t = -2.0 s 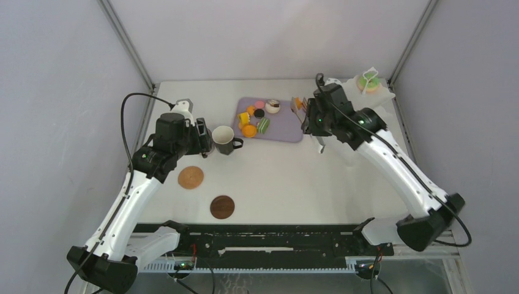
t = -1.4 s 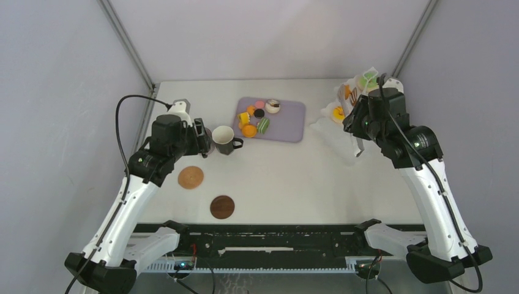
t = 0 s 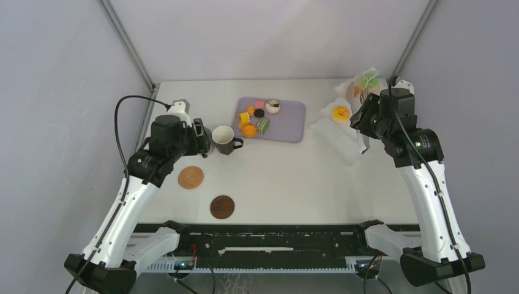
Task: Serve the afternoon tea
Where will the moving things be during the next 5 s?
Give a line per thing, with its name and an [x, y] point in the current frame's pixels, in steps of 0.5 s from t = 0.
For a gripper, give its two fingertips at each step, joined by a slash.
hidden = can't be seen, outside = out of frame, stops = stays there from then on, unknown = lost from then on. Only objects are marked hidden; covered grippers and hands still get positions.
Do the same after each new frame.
metal tongs: [364, 119] [358, 132] [300, 136] [283, 137] [278, 135] [278, 135] [289, 133] [320, 133] [361, 147] [372, 141] [373, 131]
green striped cake: [263, 125] [263, 125] [263, 125] [263, 125] [262, 125] [263, 123] [272, 115] [299, 101] [349, 103] [369, 100] [373, 93]
robot's right gripper: [354, 118]/[366, 123] [351, 132]/[357, 133] [295, 136]/[300, 136] [279, 138]/[287, 139] [274, 136]/[282, 138] [276, 137]/[276, 137] [287, 131]/[288, 131] [316, 132]/[317, 132] [360, 147]/[362, 148] [373, 142]/[374, 144] [368, 127]/[370, 129]

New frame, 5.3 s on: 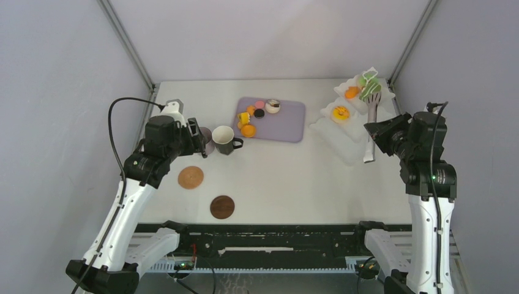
metal tongs: [371, 127] [371, 128] [375, 128] [369, 130] [300, 132] [292, 126] [286, 120] [282, 117] stops
robot's left gripper: [189, 140]/[205, 138] [189, 141]/[205, 139] [189, 141]/[205, 139] [189, 141]/[205, 139] [185, 142]/[201, 139] [178, 143]/[195, 139] stops
robot's right gripper: [368, 126]/[370, 128] [366, 126]/[369, 131] [369, 122]/[375, 132] [363, 127]/[369, 131] [297, 134]/[305, 133] [294, 127]/[303, 129] [284, 121]/[293, 123] [281, 119]/[290, 123] [279, 117]/[288, 121] [279, 115]/[287, 119] [281, 112]/[289, 116]

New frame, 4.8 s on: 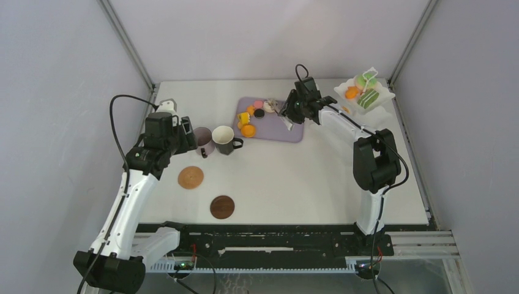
metal tongs: [281, 115] [281, 111] [280, 115] [281, 117] [284, 124] [291, 136] [324, 141] [357, 147] [380, 146] [377, 136] [372, 129]
white donut with chocolate drizzle: [271, 106] [271, 106] [271, 106] [271, 108] [270, 111] [268, 115] [308, 118] [347, 121] [374, 120] [372, 115] [369, 112]
robot's right gripper: [281, 114]/[288, 118] [281, 110]/[288, 114] [279, 114]/[287, 118] [279, 116]/[284, 119] [282, 118]/[287, 121] [288, 134]/[294, 136] [341, 162]/[347, 165] [370, 161]/[375, 166] [377, 142]/[381, 147] [379, 129]/[383, 135] [367, 122]/[371, 127]

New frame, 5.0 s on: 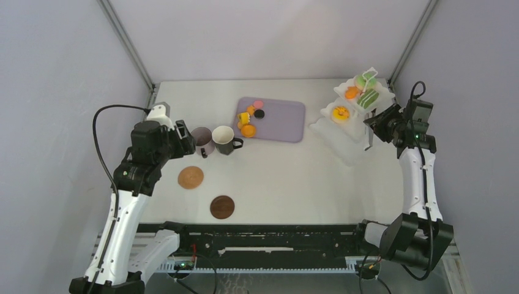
metal tongs: [371, 128] [368, 128] [372, 129] [379, 137] [360, 153] [322, 169] [293, 180] [290, 185] [289, 186] [290, 186] [287, 169]
robot's right gripper: [367, 122]/[371, 127] [364, 120]/[368, 126] [370, 123]/[376, 129] [376, 134]/[380, 139] [359, 154]/[363, 157] [316, 171]/[320, 170] [291, 184]/[295, 183] [289, 189]/[295, 187] [286, 193]/[303, 189] [285, 188]/[297, 186] [287, 187]/[288, 187]

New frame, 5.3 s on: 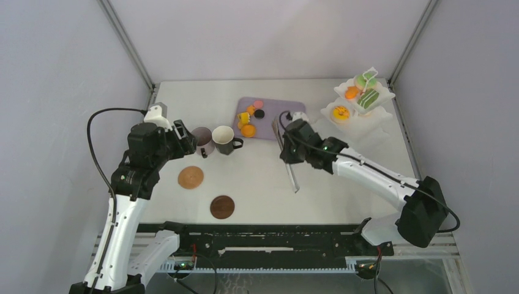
metal tongs: [285, 157] [273, 140] [259, 131] [256, 142] [253, 153] [255, 154] [255, 154] [255, 154] [258, 154] [267, 165] [278, 181]
robot's right gripper: [284, 157]/[284, 157] [270, 141]/[277, 140] [256, 132]/[266, 131] [254, 128]/[265, 127] [252, 124]/[263, 123] [263, 137]/[275, 136] [255, 152]/[266, 154] [258, 156]/[262, 157] [263, 157]/[263, 157] [275, 155]/[275, 155] [285, 189]/[287, 188]

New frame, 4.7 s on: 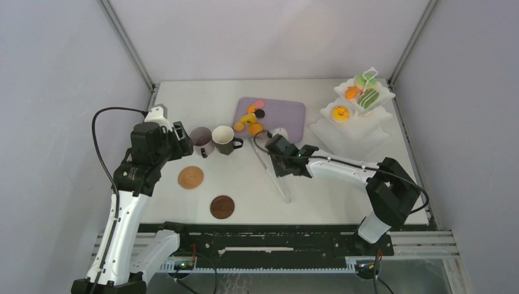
metal tongs: [271, 169] [281, 188] [277, 186] [277, 186] [277, 186] [280, 185] [287, 180] [294, 174] [295, 170] [292, 166] [290, 162]
dark wooden coaster: [222, 207] [222, 207] [222, 207] [222, 207] [222, 207] [222, 205] [222, 197] [222, 189] stops
robot's left gripper: [176, 144]/[192, 141] [177, 144]/[194, 141] [178, 144]/[195, 141] [179, 148]/[195, 144] [193, 178]/[208, 174] [215, 201]/[226, 197] [225, 196]/[235, 192] [221, 182]/[231, 177] [216, 177]/[227, 172] [219, 175]/[230, 171] [222, 179]/[234, 175]
robot's right gripper: [278, 170]/[278, 170] [281, 189]/[290, 182] [281, 186]/[298, 178] [279, 197]/[297, 187] [274, 198]/[291, 189] [279, 192]/[285, 189] [283, 187]/[288, 184] [293, 177]/[299, 175] [292, 173]/[298, 171] [287, 164]/[293, 162] [288, 165]/[293, 163]

